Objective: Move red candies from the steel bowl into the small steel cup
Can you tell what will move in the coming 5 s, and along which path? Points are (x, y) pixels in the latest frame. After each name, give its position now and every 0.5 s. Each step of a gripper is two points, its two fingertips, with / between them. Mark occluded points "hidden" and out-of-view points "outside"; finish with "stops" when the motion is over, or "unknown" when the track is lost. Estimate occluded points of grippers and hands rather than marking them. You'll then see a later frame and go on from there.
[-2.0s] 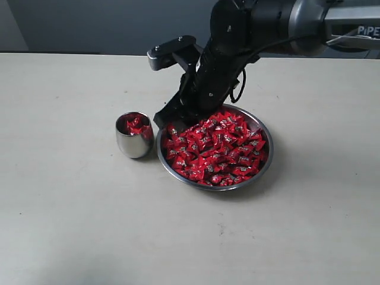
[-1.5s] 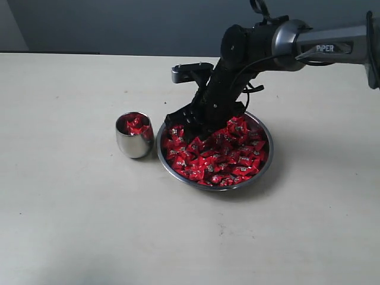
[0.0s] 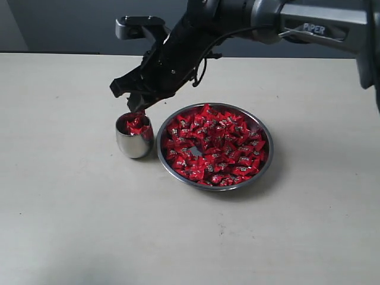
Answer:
robot's right gripper: (124, 111)/(134, 108) (119, 116)/(136, 110) (120, 114)/(137, 109) (117, 106)/(135, 101) (117, 108)/(135, 102) (117, 108)/(136, 103) (117, 108)/(136, 103) (117, 107)/(135, 102) (117, 107)/(135, 102) (113, 105)/(131, 101) (137, 106)/(156, 101)

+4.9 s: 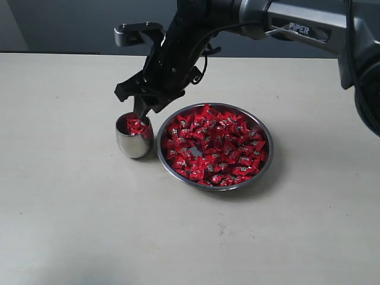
red wrapped candy: (180, 162) (180, 162) (179, 162) (179, 156) (179, 143) (158, 130) (123, 115) (129, 124) (131, 127) stops
red wrapped candy: (186, 154) hidden hidden hidden (186, 151) (186, 151) (186, 151) (186, 151) (186, 151) (187, 153) (186, 136)
robot's right gripper: (130, 119)/(148, 113) (188, 119)/(206, 115) (177, 147)/(193, 144) (171, 162)/(187, 158) (179, 159)/(180, 159) (170, 121)/(171, 121) (117, 110)/(118, 109) (135, 95)/(151, 91) (183, 128)/(198, 126) (174, 147)/(192, 145) (182, 144)/(183, 144)

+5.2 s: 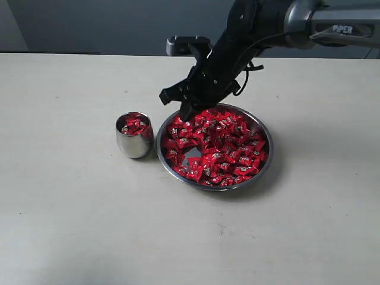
red wrapped candy: (186, 125) (162, 122) (139, 120) (131, 117) (131, 117) (131, 117) (131, 117) (132, 119) (135, 116) stops
robot's right gripper: (178, 120)/(179, 120) (119, 104)/(120, 103) (119, 117)/(130, 114) (116, 94)/(131, 89) (171, 97)/(186, 94) (176, 133)/(190, 131) (126, 100)/(127, 100) (119, 122)/(119, 122) (119, 110)/(119, 110) (187, 122)/(189, 122) (178, 143)/(192, 140)

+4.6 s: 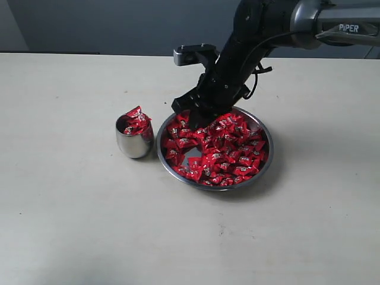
red wrapped candy: (186, 143) (186, 143) (186, 140) (170, 107) (130, 112) (122, 117) (123, 120) stops
robot's right gripper: (186, 131)/(196, 128) (176, 142)/(190, 139) (180, 142)/(184, 141) (172, 106)/(173, 106) (116, 114)/(117, 114) (122, 117)/(123, 117) (114, 113)/(123, 108) (130, 86)/(130, 86) (189, 66)/(189, 66) (264, 61)/(264, 61) (274, 82)/(274, 82)

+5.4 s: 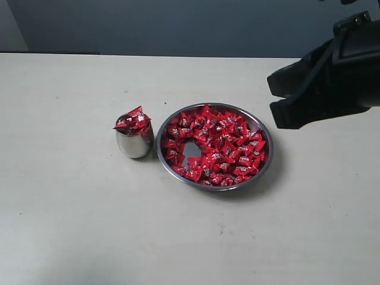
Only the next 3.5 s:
robot's right gripper: (273, 82)/(273, 82) (337, 47)/(337, 47) outside outside outside stops

